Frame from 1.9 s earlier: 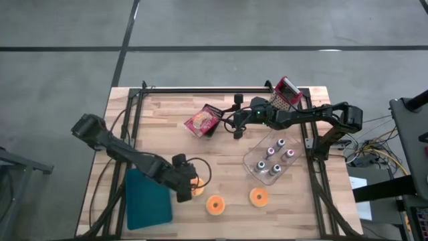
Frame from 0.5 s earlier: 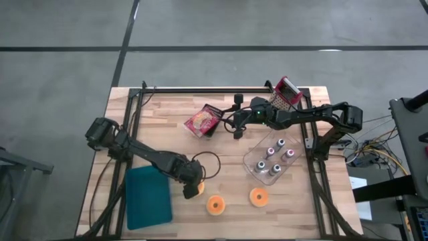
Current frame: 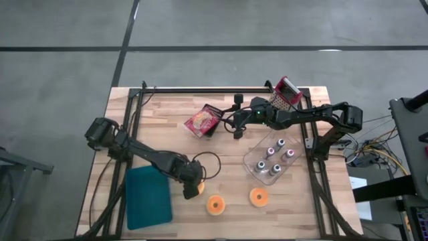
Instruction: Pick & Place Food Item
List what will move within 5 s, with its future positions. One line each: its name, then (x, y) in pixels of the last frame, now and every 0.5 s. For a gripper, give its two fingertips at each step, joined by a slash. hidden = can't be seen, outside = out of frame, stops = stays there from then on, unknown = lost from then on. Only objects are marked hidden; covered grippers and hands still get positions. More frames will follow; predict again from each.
orange frosted donut: (195, 187) (195, 187) (195, 187) (191, 180) (167, 174) (162, 177) (157, 181) (156, 182) (156, 182) (157, 183) hidden
robot's left gripper: (192, 176)/(194, 183) (193, 178)/(194, 182) (193, 177)/(194, 182) (187, 171)/(188, 176) (162, 167)/(165, 172) (152, 170)/(156, 174) (152, 177)/(155, 180) (152, 177)/(156, 181) (150, 175)/(157, 183) (148, 173)/(155, 181) (166, 167)/(172, 178)

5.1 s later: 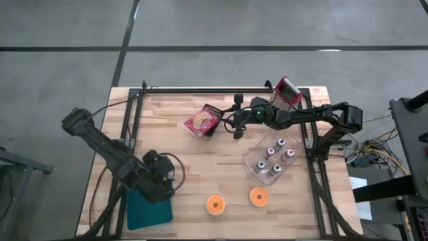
orange frosted donut: (215, 205) (215, 205) (215, 205) (215, 205) (215, 205) (215, 205) (215, 205) (215, 205) (212, 201) (198, 190) (176, 182)
robot's left gripper: (170, 167)/(175, 178) (189, 179)/(193, 191) (206, 187)/(208, 199) (210, 190)/(213, 201) (210, 191)/(213, 202) (210, 191)/(213, 201) (210, 191)/(213, 201) (212, 194)/(214, 200) (212, 195)/(214, 199) (198, 178)/(200, 182) (169, 172)/(172, 176)

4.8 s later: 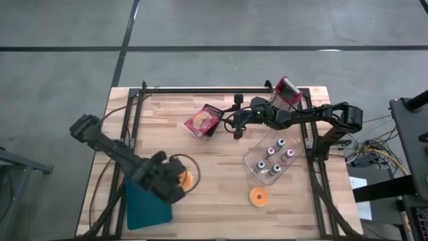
orange frosted donut: (183, 181) (165, 185) (152, 190) (154, 200) stops
robot's left gripper: (179, 172)/(181, 176) (158, 175)/(160, 179) (146, 181)/(149, 185) (149, 193)/(151, 196) (148, 193)/(152, 198) (147, 191)/(154, 201) (168, 175)/(174, 186) (200, 172)/(205, 183) (194, 161)/(198, 173) (181, 151)/(184, 162) (179, 151)/(180, 163)

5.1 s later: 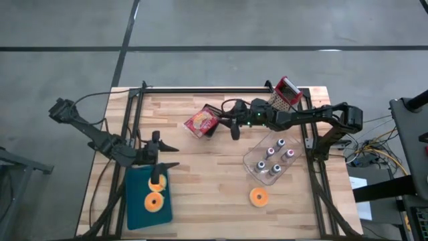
robot's right gripper: (217, 120)/(219, 116) (225, 128)/(225, 123) (256, 155)/(259, 152) (258, 189)/(263, 187) (264, 191)/(270, 190) (264, 196)/(270, 196) (262, 199)/(267, 199) (262, 198)/(268, 198) (261, 198)/(266, 198) stops

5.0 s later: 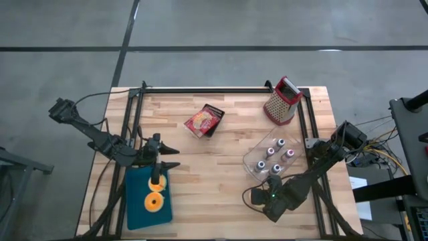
orange frosted donut: (259, 197) (256, 197) (246, 191) (233, 178) (224, 166) (222, 163) (223, 166) (225, 172) stops
robot's right gripper: (262, 199)/(264, 199) (261, 200)/(263, 200) (251, 195)/(252, 194) (240, 175)/(242, 174) (229, 163)/(231, 162) (228, 161)/(230, 159) (228, 161)/(230, 159) (228, 161)/(230, 159) (224, 172)/(226, 170) (224, 172)/(226, 169) (225, 176)/(228, 169)

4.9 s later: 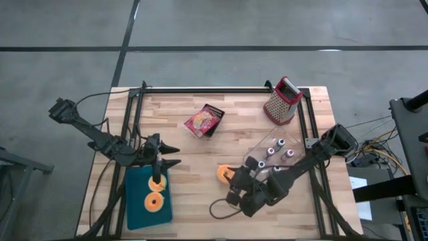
robot's right gripper: (224, 174)/(228, 168) (229, 182)/(232, 172) (227, 188)/(230, 178) (223, 186)/(226, 174) (226, 182)/(227, 170) (226, 186)/(227, 173) (228, 188)/(228, 174) (227, 186)/(228, 172) stops

